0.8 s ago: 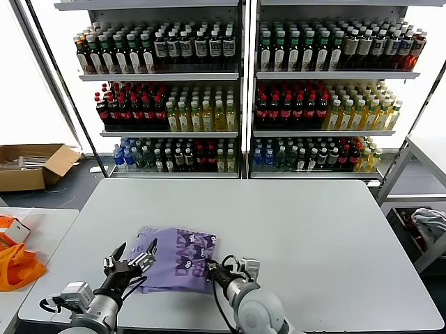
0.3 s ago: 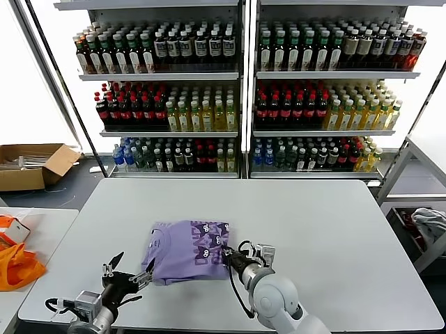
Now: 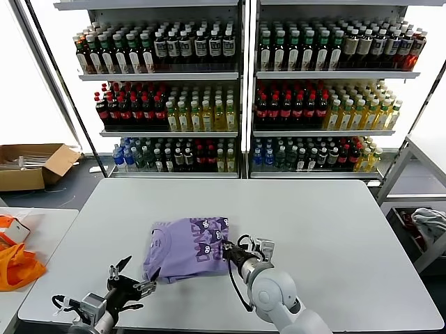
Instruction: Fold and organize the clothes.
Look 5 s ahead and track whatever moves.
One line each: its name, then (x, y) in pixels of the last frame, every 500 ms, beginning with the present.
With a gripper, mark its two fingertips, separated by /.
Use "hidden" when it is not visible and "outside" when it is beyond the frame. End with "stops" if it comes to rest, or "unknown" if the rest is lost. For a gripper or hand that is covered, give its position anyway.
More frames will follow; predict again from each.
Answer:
folded purple T-shirt: (187, 248) (184, 248) (183, 248) (190, 246) (203, 243) (226, 239) (250, 235) (256, 234) stops
robot's left gripper: (133, 256)/(161, 266) (142, 259)/(168, 273) (138, 260)/(163, 275) (129, 257)/(154, 271) (125, 250)/(154, 259) (127, 239)/(156, 242) (135, 241)/(164, 241) (139, 243)/(168, 242) (140, 244)/(169, 243) (141, 245)/(170, 245) (132, 239)/(162, 237)
robot's right gripper: (222, 244)/(220, 244) (219, 245)/(217, 245) (217, 245)/(215, 245) (219, 249)/(217, 249) (229, 250)/(227, 250) (249, 245)/(247, 245) (287, 233)/(285, 234) (303, 218)/(286, 223) (291, 234)/(265, 237) (289, 244)/(263, 245) (310, 215)/(281, 218)

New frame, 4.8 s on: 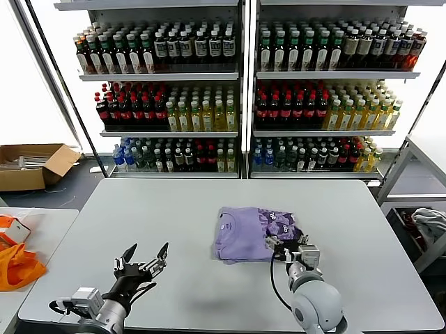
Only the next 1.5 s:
robot's left gripper: (138, 243)/(168, 242) (123, 233)/(153, 230) (122, 234)/(153, 231) (122, 229)/(153, 227)
robot's right gripper: (295, 229)/(267, 229) (337, 208)/(306, 211) (349, 211)/(317, 212) (347, 217)/(315, 218)

